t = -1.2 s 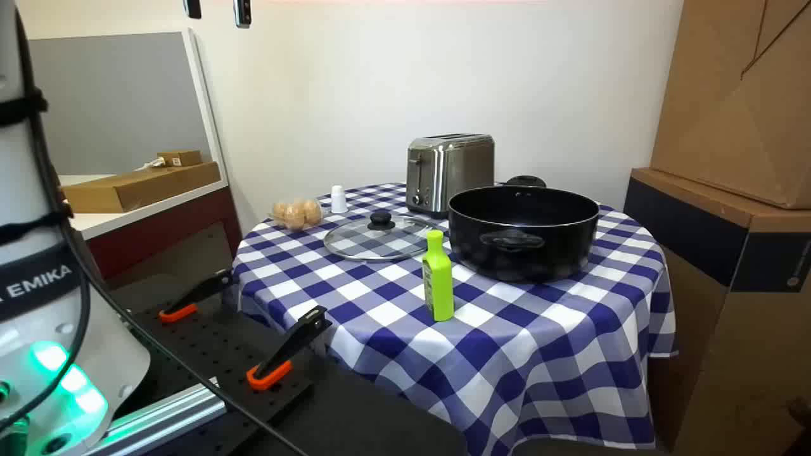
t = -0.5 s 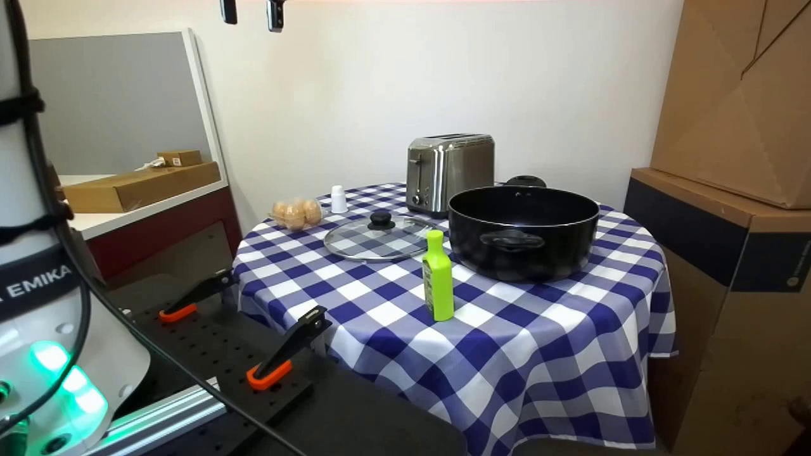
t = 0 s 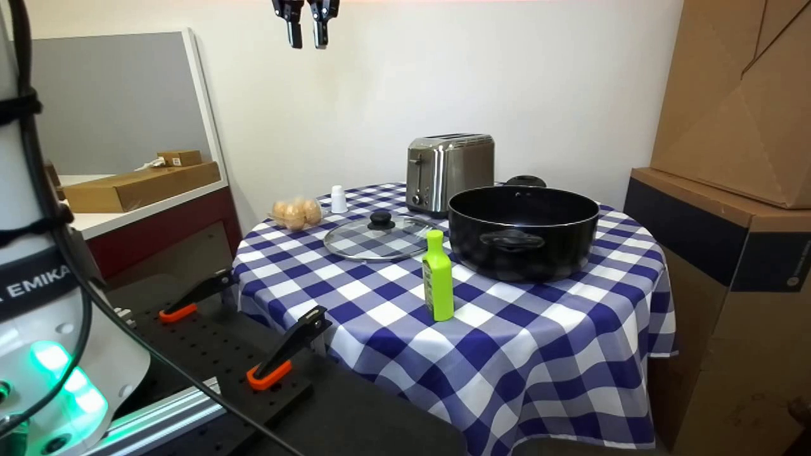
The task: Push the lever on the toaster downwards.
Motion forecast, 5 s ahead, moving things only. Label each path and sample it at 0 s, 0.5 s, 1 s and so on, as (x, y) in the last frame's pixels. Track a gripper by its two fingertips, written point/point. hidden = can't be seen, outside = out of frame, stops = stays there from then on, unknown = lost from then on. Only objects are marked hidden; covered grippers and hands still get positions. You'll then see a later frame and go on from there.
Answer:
toaster lever: (414, 161) (414, 161) (414, 161) (414, 161) (414, 161) (414, 161) (415, 163) (415, 173) (414, 187) stops
gripper: (323, 49)/(300, 49) (358, 79)/(357, 80) (384, 111)/(384, 111) (393, 119)/(393, 119) (402, 125)/(401, 125) (408, 137)/(408, 137) (416, 154)/(415, 154) (417, 172)/(417, 172) (412, 185)/(412, 185) (405, 186)/(405, 186) (336, 183)/(336, 183)

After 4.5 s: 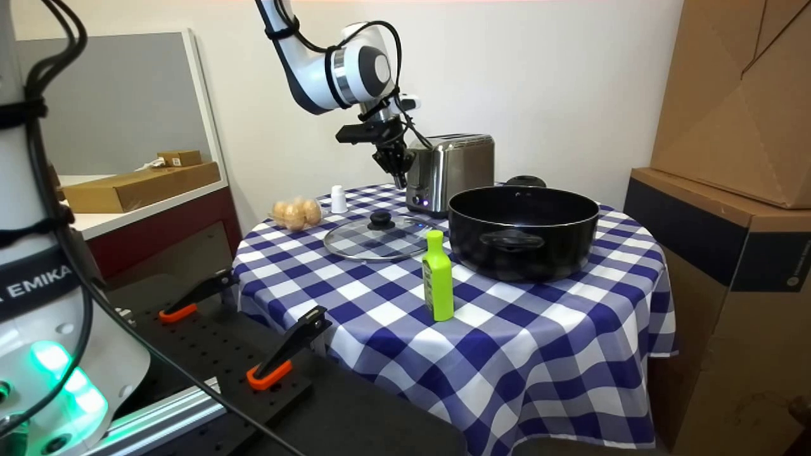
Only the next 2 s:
gripper: (403, 187)/(402, 187) (331, 182)/(330, 182) (294, 173)/(294, 173) (310, 136)/(310, 136) (276, 57)/(262, 55)

